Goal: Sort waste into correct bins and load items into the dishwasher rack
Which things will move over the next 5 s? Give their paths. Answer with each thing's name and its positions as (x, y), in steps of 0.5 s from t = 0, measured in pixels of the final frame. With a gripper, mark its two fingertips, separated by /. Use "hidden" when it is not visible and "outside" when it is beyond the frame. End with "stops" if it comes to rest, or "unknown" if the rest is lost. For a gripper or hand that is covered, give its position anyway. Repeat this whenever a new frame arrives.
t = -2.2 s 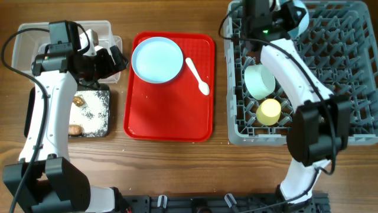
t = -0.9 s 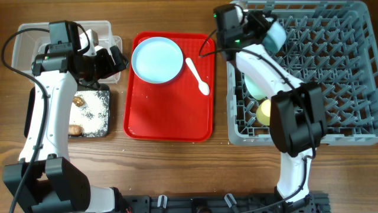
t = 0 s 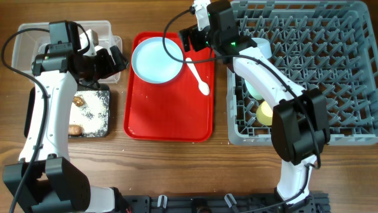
light blue plate: (157, 60) (157, 60) (157, 60) (158, 61) (181, 64) (262, 53) (304, 51) (300, 57) stops
robot's right gripper: (179, 34)/(203, 23) (171, 37)/(199, 37) (177, 56)/(192, 60) (178, 71)/(179, 71) (195, 49)/(195, 49) (307, 26)/(307, 26) (338, 28)/(338, 28) (306, 38)/(320, 30) (243, 6)/outside (186, 71)/(208, 75) (192, 78)/(207, 82)

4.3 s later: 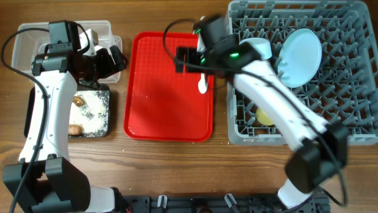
white plastic spoon: (203, 73) (203, 73) (203, 73) (199, 73) (194, 68) (193, 66) (193, 66) (193, 66) (193, 63) (198, 61) (199, 57)
robot's right gripper: (177, 62)/(205, 64) (190, 79)/(206, 82) (196, 80)/(207, 83) (197, 81)/(204, 83) (191, 78)/(198, 78) (225, 41)/(231, 42) (204, 46)/(214, 49) (199, 69)/(208, 76) (195, 61)/(206, 69) (197, 60)/(202, 63) (197, 43)/(212, 53)

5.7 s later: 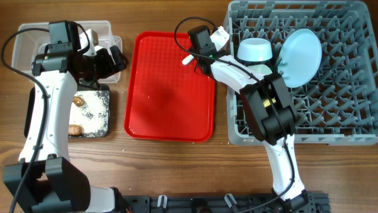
white plastic spoon: (199, 50) (194, 59) (204, 69) (215, 73) (278, 93) (305, 107) (306, 111) stops
robot's right gripper: (202, 46)/(204, 48) (195, 55)/(196, 56) (207, 88)/(207, 88) (220, 56)/(221, 56) (336, 93)/(336, 93) (316, 86)/(324, 105) (288, 74)/(319, 88) (299, 71)/(342, 71) (273, 107)/(308, 103) (269, 109)/(303, 105) (269, 109)/(303, 105)

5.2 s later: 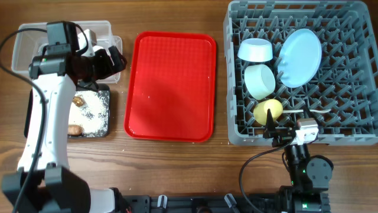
robot's left gripper: (100, 73)/(126, 60) (95, 78)/(126, 80) (107, 106)/(138, 111) (107, 111)/(138, 115) stops

